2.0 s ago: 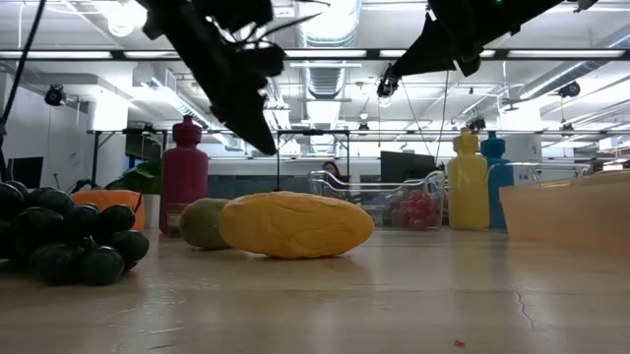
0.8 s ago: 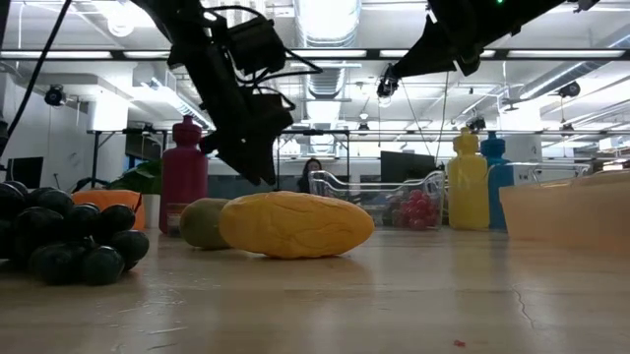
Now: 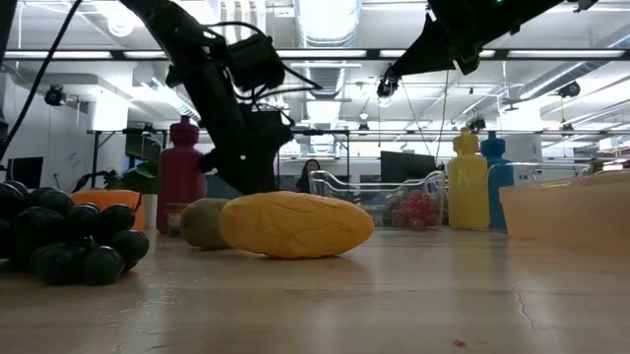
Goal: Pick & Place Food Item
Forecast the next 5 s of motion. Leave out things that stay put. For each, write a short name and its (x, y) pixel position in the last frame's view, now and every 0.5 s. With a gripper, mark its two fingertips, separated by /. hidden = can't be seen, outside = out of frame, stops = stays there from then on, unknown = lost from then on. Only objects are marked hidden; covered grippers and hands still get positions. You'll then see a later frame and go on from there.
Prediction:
robot's left gripper: (259, 202)/(274, 201) (256, 210)/(269, 210) (254, 210)/(270, 210) (256, 211)/(272, 210) (263, 206)/(274, 204) (252, 205)/(263, 203) (252, 206)/(263, 205) (252, 206)/(265, 205) (252, 208)/(268, 206) (253, 215)/(272, 214) (255, 217)/(272, 216)

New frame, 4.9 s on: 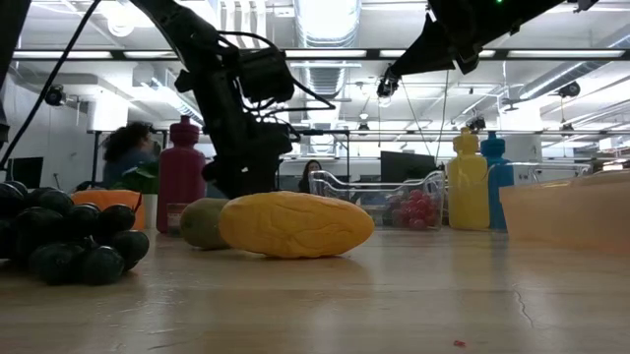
yellow banana: hidden hidden hidden hidden (259, 198) (261, 171) (271, 138) (288, 120) (296, 109) stops
robot's left gripper: (255, 216)/(272, 215) (255, 221)/(271, 221) (256, 220)/(269, 221) (259, 220)/(265, 221) (266, 208)/(270, 208) (268, 163)/(272, 161) (283, 131)/(284, 127) (296, 109)/(294, 103) stops

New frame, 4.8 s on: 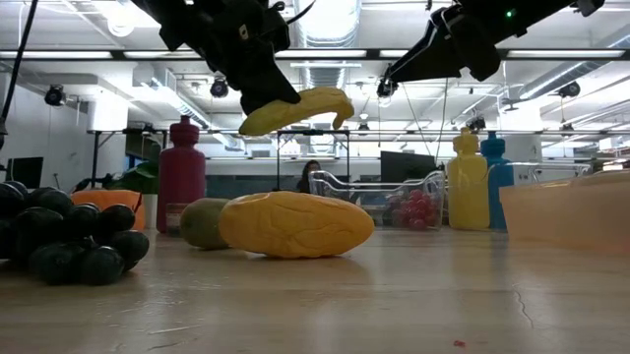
yellow banana: (296, 109) (299, 105) (302, 100) (302, 98) (300, 101) (303, 92) (307, 86) stops
robot's left gripper: (298, 107)/(297, 100) (298, 107)/(297, 100) (301, 95)/(300, 88) (305, 94)/(303, 86) (300, 100)/(298, 92) (303, 89)/(299, 81) (306, 83)/(303, 75) (307, 82)/(303, 74) (307, 82)/(303, 74) (307, 83)/(303, 73) (310, 86)/(301, 69)
robot's right gripper: (392, 80)/(391, 72) (392, 81)/(392, 72) (393, 83)/(387, 68) (372, 102)/(366, 80) (355, 99)/(349, 77) (354, 98)/(348, 75) (353, 96)/(346, 75) (352, 93)/(347, 77) stops

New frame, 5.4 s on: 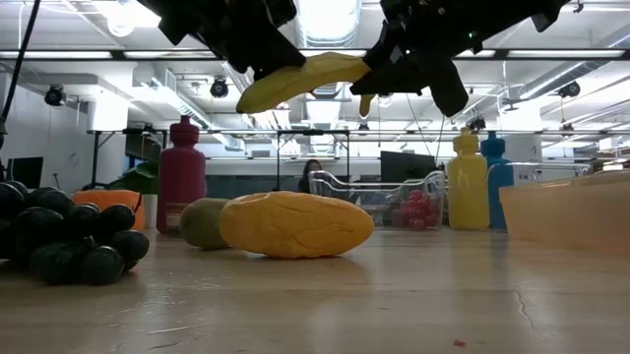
yellow banana: (309, 80) (309, 81) (328, 112) (347, 133) (363, 154) (365, 174) (366, 193) (363, 203) (361, 212) (359, 218) (359, 218)
robot's left gripper: (313, 85)/(301, 61) (300, 47)/(283, 18) (256, 33)/(232, 7) stops
robot's right gripper: (351, 90)/(348, 81) (351, 91)/(349, 82) (358, 121)/(359, 116) (379, 146)/(382, 143) (385, 158)/(388, 156) (382, 189)/(386, 186) (381, 195)/(386, 192) (380, 195)/(387, 191) (372, 162)/(378, 161) (370, 106)/(366, 109) (365, 97)/(353, 105)

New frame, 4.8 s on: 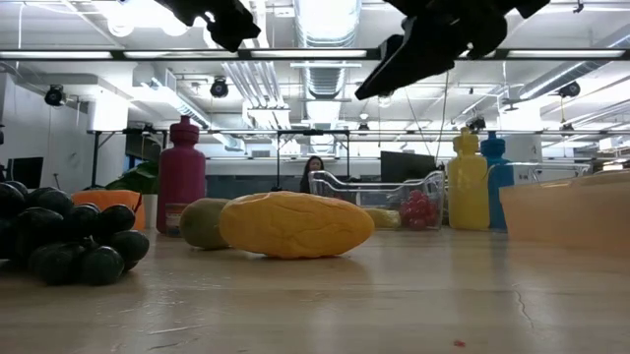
wrinkled orange mango: (296, 225) (296, 225) (296, 225) (296, 225) (296, 225) (294, 225) (288, 225) (279, 225) (275, 224) (281, 216) (314, 170)
robot's right gripper: (367, 92)/(357, 98) (357, 130)/(342, 138) (353, 144)/(338, 152) (345, 160)/(330, 164) (330, 193)/(312, 194) (330, 208)/(312, 209) (340, 226)/(323, 223) (312, 228)/(296, 227) (311, 228)/(296, 228) (310, 228)/(298, 229) (342, 170)/(333, 170)

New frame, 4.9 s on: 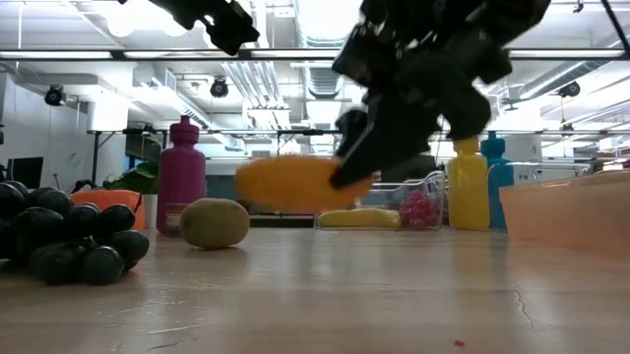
wrinkled orange mango: (304, 184) (355, 114) (367, 127) (365, 163) (360, 194) (359, 194) (365, 210) (367, 216) stops
robot's left gripper: (257, 36)/(231, 15) (259, 34)/(233, 12) (260, 34)/(233, 11) (261, 32)/(235, 9) (260, 34)/(236, 14) (261, 35)/(234, 13) (261, 35)/(234, 13) (261, 34)/(236, 13) (261, 34)/(235, 13) (250, 50)/(221, 27) (229, 79)/(226, 71)
robot's right gripper: (333, 184)/(322, 184) (369, 119)/(371, 114) (374, 131)/(380, 128) (369, 166)/(375, 163) (363, 193)/(369, 191) (362, 194)/(369, 191) (361, 194)/(371, 190) (357, 161)/(368, 159) (347, 108)/(353, 112) (341, 91)/(344, 95) (342, 82)/(342, 87)

